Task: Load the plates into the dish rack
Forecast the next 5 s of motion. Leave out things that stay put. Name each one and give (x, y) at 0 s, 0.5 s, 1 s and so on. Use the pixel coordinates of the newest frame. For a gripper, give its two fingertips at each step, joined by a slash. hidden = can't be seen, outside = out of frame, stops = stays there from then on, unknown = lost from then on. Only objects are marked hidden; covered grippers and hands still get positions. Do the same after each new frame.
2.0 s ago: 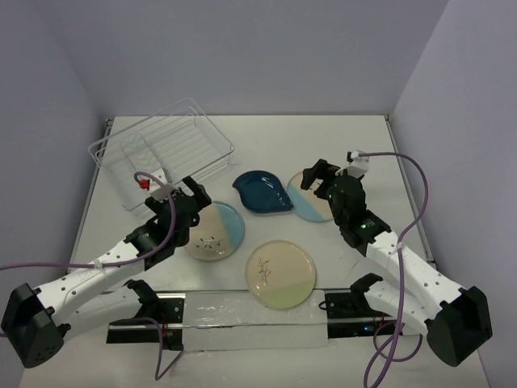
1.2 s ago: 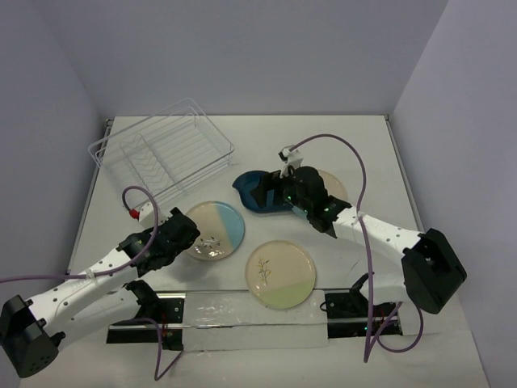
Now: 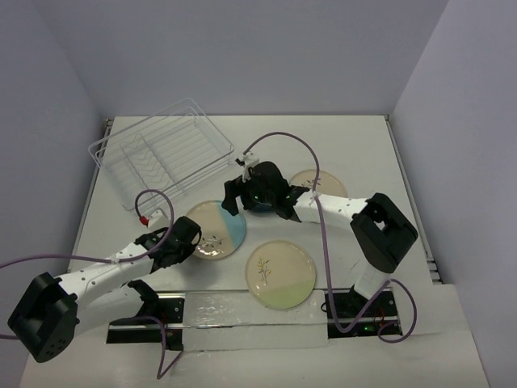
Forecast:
cream and light blue plate: (215, 230) (217, 230) (217, 233) (217, 234) (217, 234) (216, 233) (206, 230) (205, 232) (219, 215) (248, 182) (249, 198)
robot's left gripper: (186, 250)/(189, 247) (187, 249)/(188, 248) (187, 254)/(188, 254) (187, 254)/(188, 254) (187, 254)/(188, 254) (188, 254)/(188, 254) (186, 255)/(186, 255) (187, 255)/(187, 255) (184, 229)/(202, 215) (213, 145)/(241, 153) (233, 130)/(242, 163)
robot's right gripper: (222, 205)/(242, 193) (217, 214)/(235, 201) (222, 222)/(242, 211) (223, 221)/(244, 211) (220, 225)/(241, 214) (219, 228)/(238, 217) (207, 222)/(222, 210) (208, 232)/(214, 227) (222, 216)/(224, 214) (255, 179)/(258, 178) (256, 192)/(258, 189)

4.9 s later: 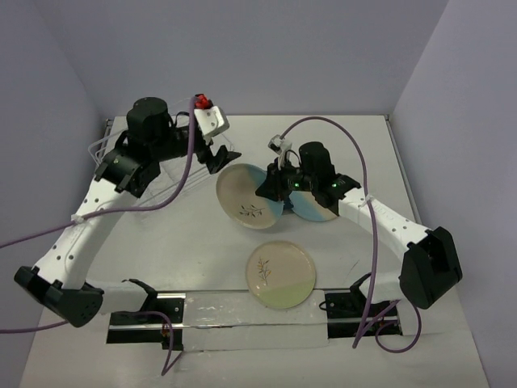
cream and light blue plate: (250, 196) (248, 207) (247, 202) (239, 195) (214, 167) (167, 139) (131, 130) (125, 136) (127, 139) (132, 140) (135, 141)
robot's left gripper: (227, 121)/(241, 153) (239, 166)/(238, 195) (240, 182)/(238, 193) (236, 187)/(236, 191) (207, 160)/(208, 163) (152, 123)/(154, 126) (117, 123)/(120, 125) (114, 126)/(117, 129) (118, 133)/(120, 136) (125, 133)/(128, 136) (123, 126)/(127, 131)
robot's right gripper: (256, 191)/(258, 189) (255, 201)/(256, 198) (253, 197)/(255, 194) (254, 190)/(262, 175) (265, 170)/(284, 150) (265, 174)/(287, 157) (270, 178)/(292, 163) (269, 182)/(291, 167) (268, 184)/(290, 170) (266, 186)/(287, 172) (265, 186)/(286, 173)

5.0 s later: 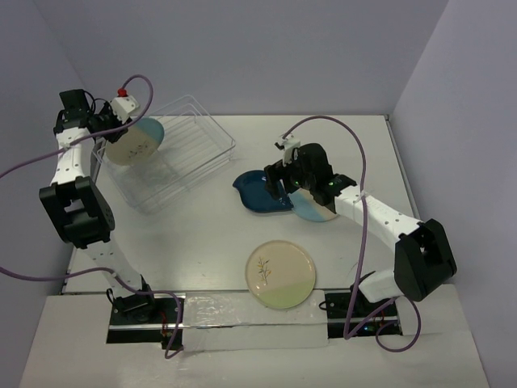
robot's left gripper: (122, 125)/(128, 131) (110, 106)/(130, 123) (83, 68)/(117, 71) (153, 65)/(181, 61) (267, 127)/(286, 139) (291, 149)/(305, 164) (290, 167)/(302, 179) (294, 173)/(300, 179) (295, 177)/(296, 178) stops
robot's right gripper: (265, 186)/(286, 173) (265, 185)/(285, 172) (269, 179)/(293, 170) (292, 186)/(317, 188) (330, 190)/(351, 205) (334, 195)/(351, 213) (330, 196)/(345, 215) (330, 199)/(344, 218) (331, 197)/(345, 217) (325, 191)/(338, 209) (332, 178)/(345, 195)

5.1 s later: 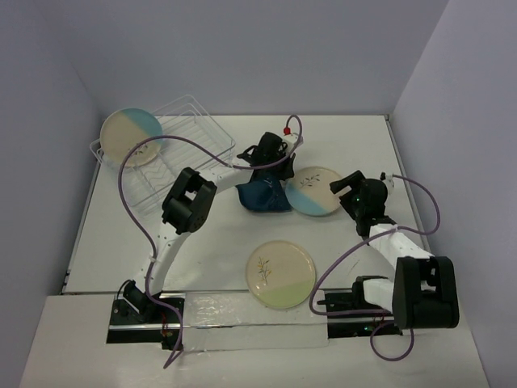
cream and light blue plate: (315, 191) (313, 188) (313, 178) (319, 169) (327, 165) (303, 142) (288, 168) (269, 183) (261, 184) (255, 176) (235, 152)
robot's left gripper: (294, 176)/(294, 176) (290, 175)/(290, 175) (294, 181)/(294, 181) (296, 186)/(296, 186) (290, 171)/(302, 179) (275, 117)/(286, 143) (243, 134)/(251, 161) (244, 132)/(250, 160) (248, 158)/(246, 176) (246, 172)/(245, 175) (221, 143)/(222, 147)
robot's right gripper: (331, 183)/(344, 200) (329, 179)/(341, 195) (317, 157)/(329, 170) (315, 176)/(319, 179) (326, 174)/(329, 175) (307, 153)/(310, 151) (297, 170)/(300, 168) (273, 184)/(275, 181) (268, 185)/(269, 182) (268, 179)/(272, 170) (267, 166)/(284, 143)

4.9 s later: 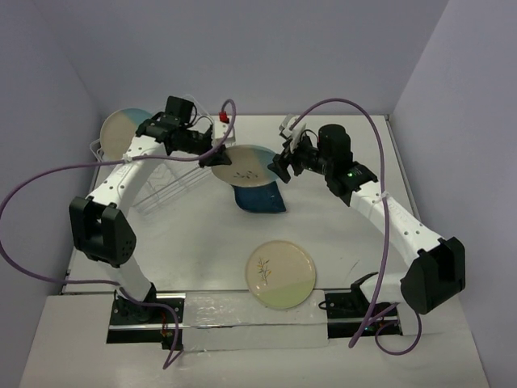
cream and light blue plate: (246, 166) (205, 112) (150, 119) (146, 132) (143, 144) (143, 151) stops
robot's left gripper: (232, 159)/(232, 162) (187, 112)/(190, 116) (136, 117)/(139, 119) (127, 137)/(129, 140) (128, 145)/(130, 148) (131, 149)/(133, 152) (124, 140)/(133, 151) (113, 127)/(130, 143) (91, 81)/(121, 90) (198, 69)/(225, 72) (231, 189)/(255, 190)
robot's right gripper: (268, 166)/(282, 145) (272, 158)/(294, 137) (276, 149)/(301, 136) (276, 150)/(301, 138) (277, 147)/(302, 135) (275, 148)/(300, 137) (275, 147)/(300, 138) (277, 148)/(302, 138) (280, 154)/(305, 148) (291, 178)/(316, 180) (303, 209)/(327, 217)

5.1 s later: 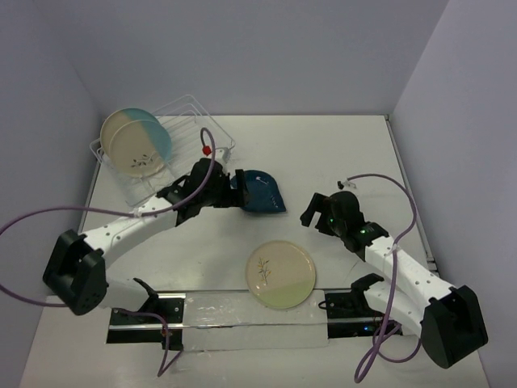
cream and green plate: (280, 274) (280, 274) (280, 274) (281, 275) (279, 273) (276, 266) (275, 259) (276, 249) (275, 239) (271, 232) (270, 228)
robot's left gripper: (227, 198)/(251, 197) (228, 257)/(247, 258) (239, 265)/(250, 267) (249, 265)/(251, 265) (249, 263)/(250, 263) (244, 255)/(245, 255) (244, 253)/(245, 253) (240, 242)/(246, 243) (238, 186)/(259, 195) (258, 138)/(265, 168) (265, 162)/(259, 188)
robot's right gripper: (302, 217)/(326, 225) (294, 247)/(315, 255) (294, 257)/(315, 267) (301, 269)/(311, 274) (302, 271)/(309, 273) (295, 253)/(301, 255) (285, 247)/(289, 249) (284, 242)/(287, 243) (288, 228)/(290, 227) (284, 223)/(286, 222) (281, 217)/(284, 215)

